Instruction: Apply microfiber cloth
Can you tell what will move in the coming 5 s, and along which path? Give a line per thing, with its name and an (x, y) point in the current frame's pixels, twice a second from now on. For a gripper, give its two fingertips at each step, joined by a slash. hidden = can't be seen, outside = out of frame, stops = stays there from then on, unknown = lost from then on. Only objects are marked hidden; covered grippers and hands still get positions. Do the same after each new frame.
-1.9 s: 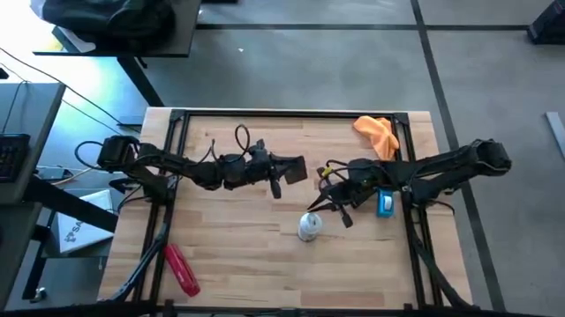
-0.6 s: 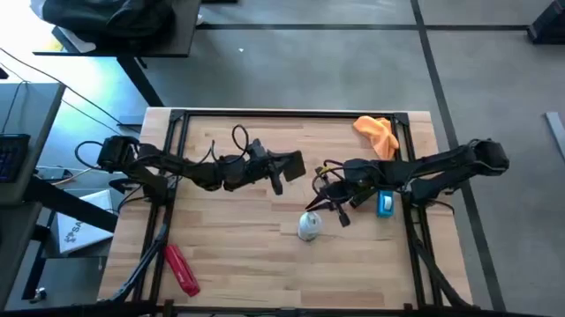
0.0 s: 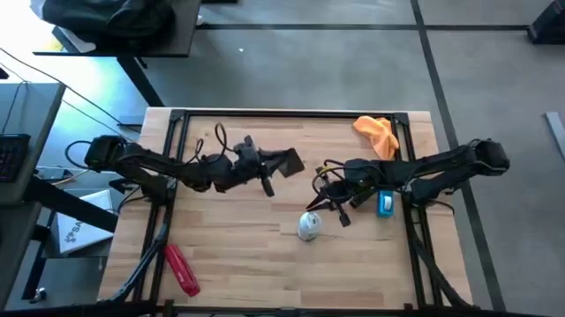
black smartphone: (290, 163) (298, 177) (293, 159) (280, 168) (281, 164) (292, 162) (293, 165) (291, 168) (291, 172) (296, 178) (298, 182)
left gripper: (289, 152)/(288, 158) (303, 166)/(300, 171) (293, 150)/(291, 156) (285, 168)/(282, 172) (290, 178)/(286, 181) (298, 179)/(294, 184) (298, 182)/(295, 186) (297, 185)/(294, 189) (297, 189)/(294, 193) (299, 195)/(296, 199) (300, 200)/(297, 204)

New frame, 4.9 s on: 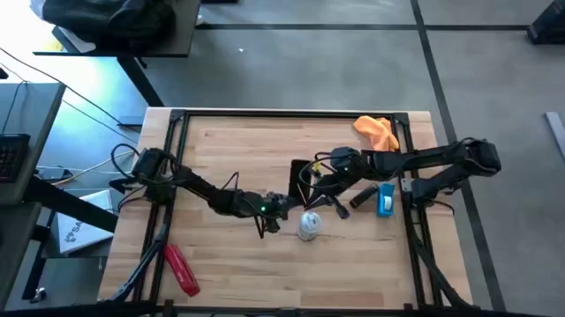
black smartphone: (299, 182) (295, 183) (291, 183) (294, 181) (282, 174) (260, 169) (243, 172) (245, 195) (249, 211) (247, 220) (246, 221)
spray can with thin straw: (309, 226) (309, 226) (309, 226) (310, 225) (309, 226) (308, 227) (307, 227) (307, 227) (300, 224) (287, 210) (276, 184)
left gripper: (301, 200)/(298, 203) (298, 201)/(294, 204) (295, 202)/(291, 205) (295, 199)/(291, 203) (287, 190)/(283, 194) (270, 181)/(266, 185) (255, 177)/(252, 181) (252, 192)/(250, 196) (256, 205)/(253, 209) (250, 214)/(248, 219) (248, 215)/(247, 219)
right gripper: (304, 208)/(305, 210) (304, 208)/(305, 210) (304, 208)/(305, 210) (303, 205)/(305, 207) (309, 185)/(310, 191) (320, 193)/(321, 204) (328, 223)/(331, 239) (322, 242)/(322, 256) (311, 231)/(305, 244) (296, 216)/(287, 225) (287, 189)/(277, 198)

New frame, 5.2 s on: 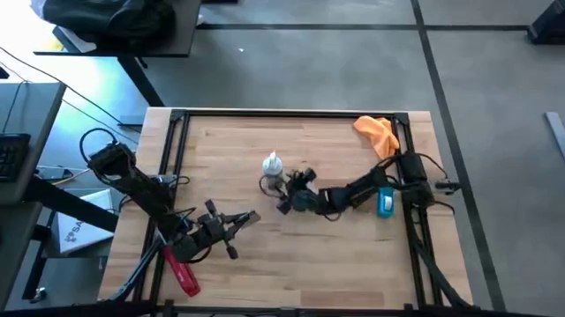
black smartphone: (247, 219) (262, 208) (267, 205) (269, 208) (269, 209) (270, 210) (269, 205) (268, 199) (275, 207) (276, 213) (275, 214)
spray can with thin straw: (273, 172) (272, 147) stops
orange microfiber cloth: (378, 136) (378, 136) (378, 136) (378, 137) (376, 138) (368, 145) (339, 175) (310, 205) (289, 213) (275, 220) (270, 228)
left gripper: (250, 213)/(248, 217) (266, 201)/(263, 205) (270, 196)/(268, 202) (271, 199)/(269, 205) (272, 201)/(269, 207) (272, 203)/(270, 207) (269, 195)/(267, 200) (266, 188)/(264, 193) (273, 191)/(270, 197) (275, 196)/(273, 202) (276, 198)/(273, 203)
right gripper: (285, 177)/(274, 186) (283, 149)/(275, 159) (317, 129)/(309, 142) (352, 127)/(346, 139) (368, 129)/(363, 140) (362, 138)/(361, 143) (342, 166)/(341, 170) (321, 194)/(321, 197) (298, 204)/(298, 208) (279, 214)/(280, 218) (273, 225)/(273, 228)

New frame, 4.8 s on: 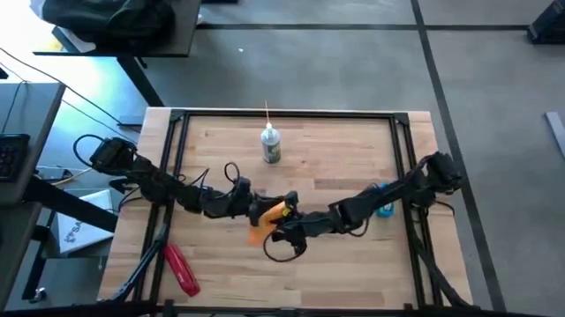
orange microfiber cloth: (268, 224) (274, 235) (265, 221) (268, 224) (275, 232) (274, 213) (275, 212) (273, 218) (270, 224) (276, 220) (287, 209)
right gripper: (270, 220)/(271, 224) (276, 232)/(277, 235) (266, 215)/(267, 218) (269, 218)/(270, 221) (275, 225)/(276, 229) (278, 200)/(277, 204) (282, 199)/(281, 203) (278, 207)/(278, 210) (270, 209)/(271, 213) (276, 204)/(276, 207) (290, 192)/(289, 195)

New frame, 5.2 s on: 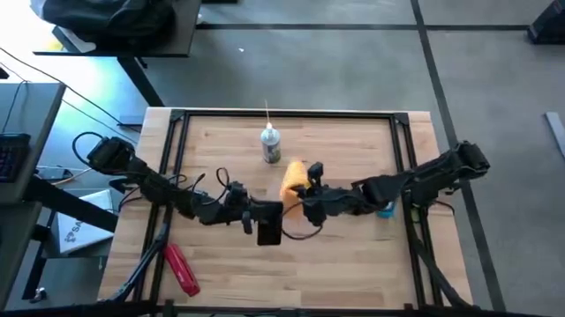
black smartphone: (269, 224) (269, 220) (272, 213) (274, 211) (274, 210) (278, 200) stops
orange microfiber cloth: (294, 187) (286, 219) (278, 226) (274, 224) (271, 224) (278, 237) (271, 216) (276, 231) (278, 242) (275, 207) (285, 232)
left gripper: (274, 206)/(271, 211) (273, 203)/(270, 208) (273, 195)/(270, 201) (274, 194)/(272, 199) (275, 194)/(273, 199) (276, 184)/(274, 189) (275, 187)/(273, 192) (275, 182)/(273, 188) (272, 177)/(269, 182) stops
right gripper: (291, 188)/(290, 191) (282, 210)/(282, 214) (271, 221)/(272, 225) (269, 212)/(270, 216) (267, 210)/(268, 213) (273, 224)/(274, 227) (270, 202)/(271, 205) (270, 217)/(271, 221) (278, 230)/(279, 233) (278, 190)/(278, 194) (284, 222)/(285, 225)

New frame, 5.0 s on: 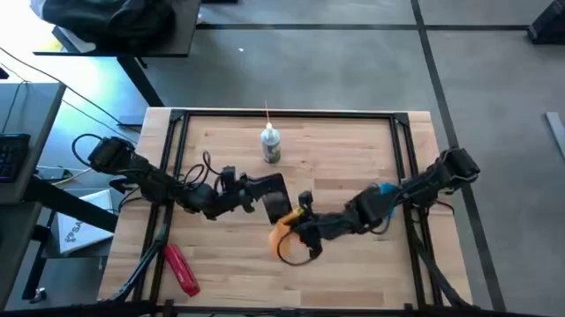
orange microfiber cloth: (285, 232) (281, 226) (284, 208) (285, 228) (276, 229) (272, 225) (276, 240) (281, 240) (284, 239) (288, 238) (290, 237)
left gripper: (270, 180)/(267, 186) (271, 183)/(269, 189) (273, 187)/(270, 193) (271, 186)/(269, 192) (274, 188)/(271, 193) (276, 189)/(274, 194) (277, 187)/(275, 192) (278, 184)/(276, 189) (279, 181)/(276, 186) (280, 178)/(277, 184) (281, 176)/(278, 181)
right gripper: (284, 222)/(285, 225) (285, 214)/(285, 218) (282, 195)/(281, 199) (281, 230)/(281, 234) (275, 231)/(275, 235) (269, 222)/(269, 225) (272, 234)/(273, 238) (282, 237)/(283, 240) (284, 237)/(285, 241) stops

